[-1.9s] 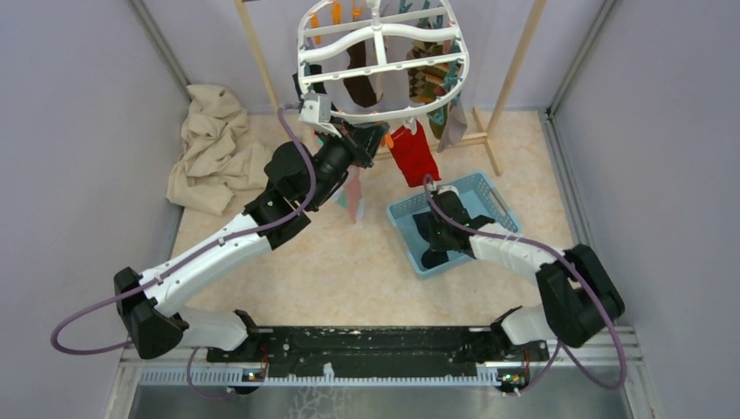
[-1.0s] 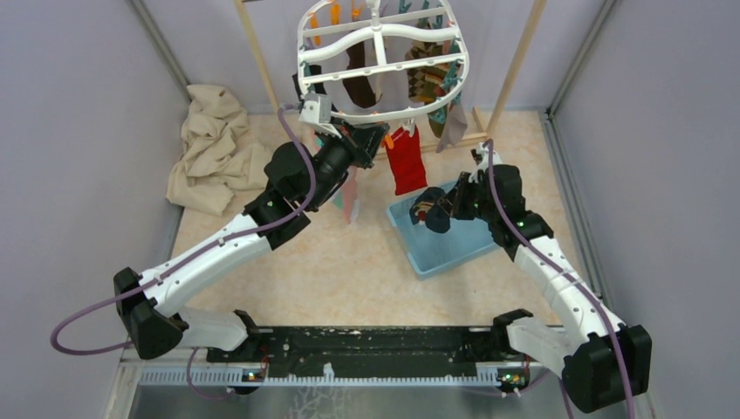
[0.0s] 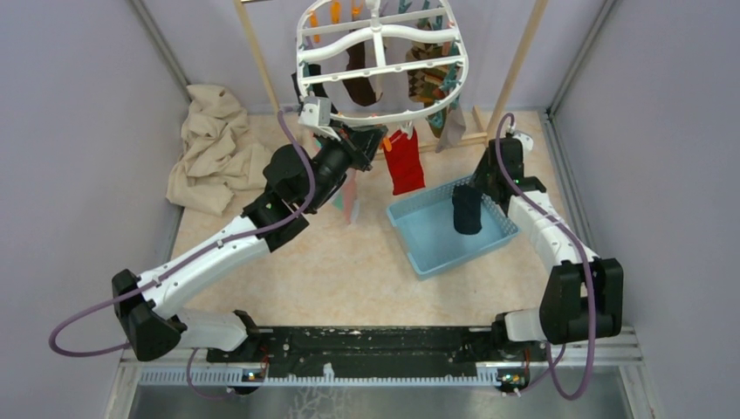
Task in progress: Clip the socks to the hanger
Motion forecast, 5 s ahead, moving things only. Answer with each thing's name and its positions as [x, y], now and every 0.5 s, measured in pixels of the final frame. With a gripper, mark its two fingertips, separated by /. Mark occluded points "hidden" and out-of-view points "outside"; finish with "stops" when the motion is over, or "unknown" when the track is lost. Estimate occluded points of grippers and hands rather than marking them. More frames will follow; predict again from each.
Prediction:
dark navy sock: [467, 208] [468, 211] [467, 214] [465, 213] [442, 209] [411, 230] [419, 242] [407, 234] [404, 231] [392, 229] [405, 235]
robot's right gripper: [477, 179]/[491, 186] [461, 188]/[478, 192] [447, 200]/[469, 201] [466, 199]/[469, 200] [451, 191]/[451, 191] [413, 220]/[414, 220] [426, 231]/[427, 231] [404, 208]/[405, 208] [404, 218]/[404, 218] [389, 219]/[390, 219] [404, 226]/[405, 226]

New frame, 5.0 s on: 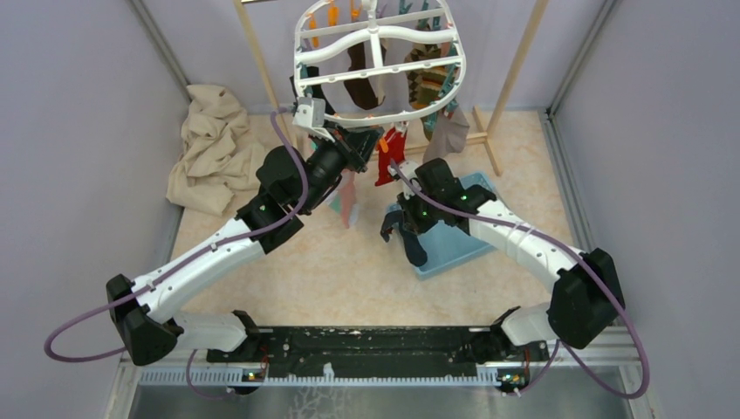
dark navy sock: [406, 235] [409, 233] [412, 232] [412, 233] [410, 233] [407, 231] [405, 224] [411, 219] stops
robot's right gripper: [405, 226]/[405, 226] [423, 227]/[424, 226] [418, 233]/[439, 222] [388, 233]/[407, 226] [388, 245]/[405, 242] [389, 243]/[407, 243] [396, 223]/[412, 225] [410, 214]/[410, 214] [408, 213]/[419, 218] [400, 222]/[412, 229] [394, 217]/[404, 224]

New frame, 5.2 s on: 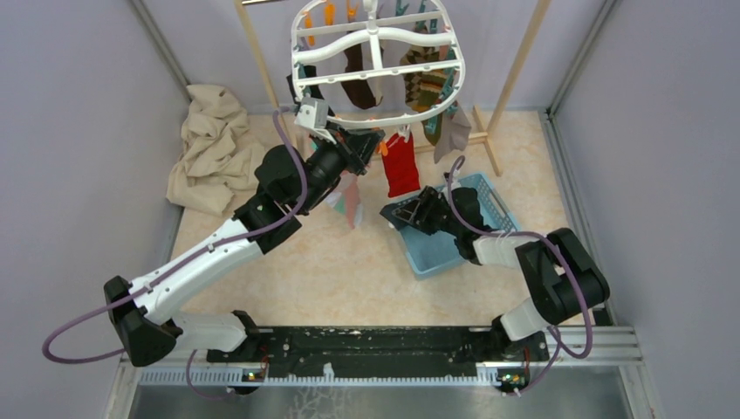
dark navy sock: [409, 215] [411, 214] [423, 215] [427, 213] [428, 190] [430, 180] [432, 178] [432, 176] [433, 171] [438, 169] [442, 172]
white round clip hanger: [377, 61] [377, 61] [377, 61] [382, 60] [390, 57] [412, 63] [423, 65] stops
robot's left gripper: [382, 131]/[382, 131] [381, 131]/[381, 131] [381, 131]/[381, 131] [388, 131]/[388, 131] [407, 127]/[407, 127] [418, 137]/[418, 137] [422, 135]/[422, 135] [422, 133]/[422, 133] [422, 131]/[422, 131] [418, 129]/[418, 129] [418, 125]/[418, 125]
robot's right gripper: [393, 212]/[402, 218] [396, 212]/[396, 212] [416, 211]/[416, 211] [425, 208]/[425, 208] [424, 185]/[424, 184] [427, 171]/[427, 171] [429, 170]/[430, 170] [428, 168]/[428, 168] [428, 164]/[429, 164] [437, 161]/[437, 161] [444, 153]/[444, 153]

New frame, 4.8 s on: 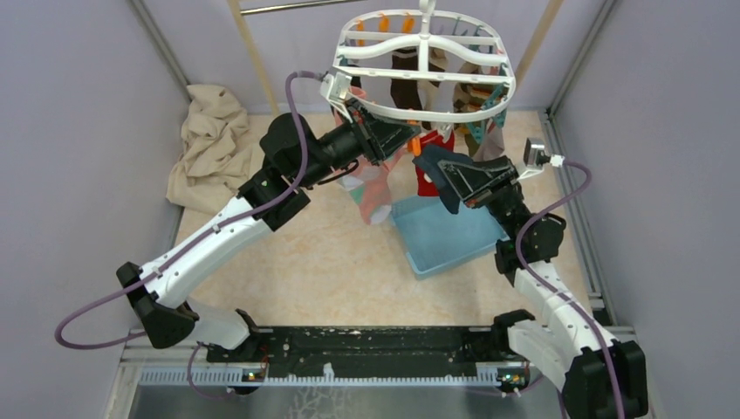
dark navy sock: [443, 175] [442, 167] [443, 170] [441, 170] [440, 171] [439, 170] [436, 166] [432, 161] [433, 155] [435, 147] [438, 151]
white round clip hanger: [423, 66] [423, 66] [420, 65] [419, 65] [417, 65] [416, 65] [416, 64] [415, 64] [410, 56] [404, 44] [403, 44]
robot's left gripper: [418, 127]/[418, 127] [418, 124]/[418, 124] [417, 122]/[417, 122] [418, 121]/[418, 121] [417, 121]/[417, 121] [418, 121]/[418, 121] [418, 121]/[418, 121] [417, 121]/[417, 121] [409, 119]/[418, 123] [384, 125]/[403, 131] [360, 160]/[390, 164]
robot's right gripper: [441, 158]/[441, 158] [440, 149]/[439, 149] [442, 152]/[442, 151] [437, 156]/[436, 155] [436, 156]/[436, 156] [437, 153]/[437, 153] [432, 145]/[431, 145] [426, 141]/[426, 141] [426, 141]/[425, 140] [424, 158]/[415, 152] [424, 182]/[434, 180]

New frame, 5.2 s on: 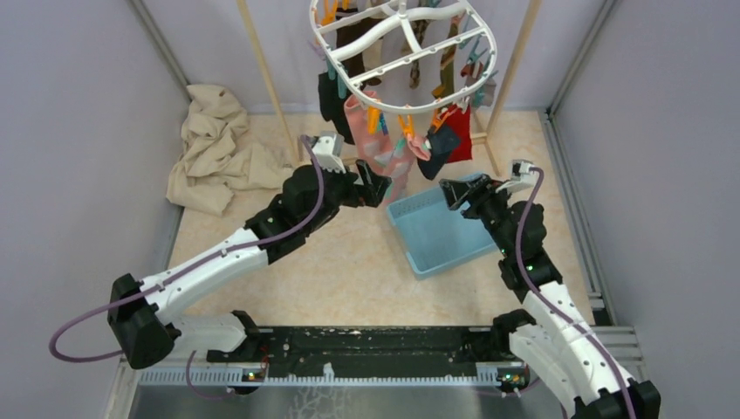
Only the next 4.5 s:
dark navy sock: [439, 152] [446, 146] [446, 136] [441, 130] [437, 128] [445, 132] [455, 130] [455, 134] [450, 144] [449, 144]
white round clip hanger: [402, 44] [401, 42] [397, 40] [392, 38] [388, 37] [390, 39] [396, 42] [399, 42] stops
light blue plastic basket: [453, 225] [454, 225] [457, 225] [461, 227] [465, 230] stops
robot's left gripper: [359, 174]/[389, 178] [373, 187]/[402, 197] [410, 167]/[428, 194] [419, 184]/[432, 211] [426, 199]/[430, 207] [430, 206]/[445, 230] [385, 192]/[411, 210] [342, 185]/[374, 194] [303, 188]/[339, 189] [306, 184]/[342, 184]
robot's right gripper: [443, 180]/[460, 183] [471, 227]/[487, 239] [477, 235]/[491, 247] [483, 230]/[496, 241] [480, 231]/[492, 241] [478, 230]/[489, 239] [478, 231]/[489, 239] stops

